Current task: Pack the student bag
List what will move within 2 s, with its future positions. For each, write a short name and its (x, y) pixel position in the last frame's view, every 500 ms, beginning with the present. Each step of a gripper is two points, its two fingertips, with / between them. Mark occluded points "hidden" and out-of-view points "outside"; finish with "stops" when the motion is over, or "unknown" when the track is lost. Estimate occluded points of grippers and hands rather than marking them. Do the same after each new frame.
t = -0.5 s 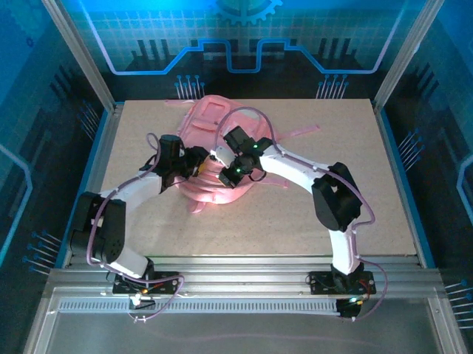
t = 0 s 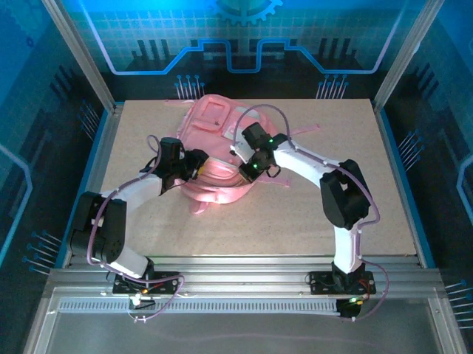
robot's left gripper: (202, 166)/(207, 158) (198, 166)/(204, 157) (158, 154)/(175, 141) (139, 169)/(162, 162) (141, 174)/(165, 169)
robot's right gripper: (245, 175)/(245, 175) (251, 165)/(254, 162) (294, 160)/(316, 154) (310, 168)/(336, 166) (311, 167)/(336, 166)

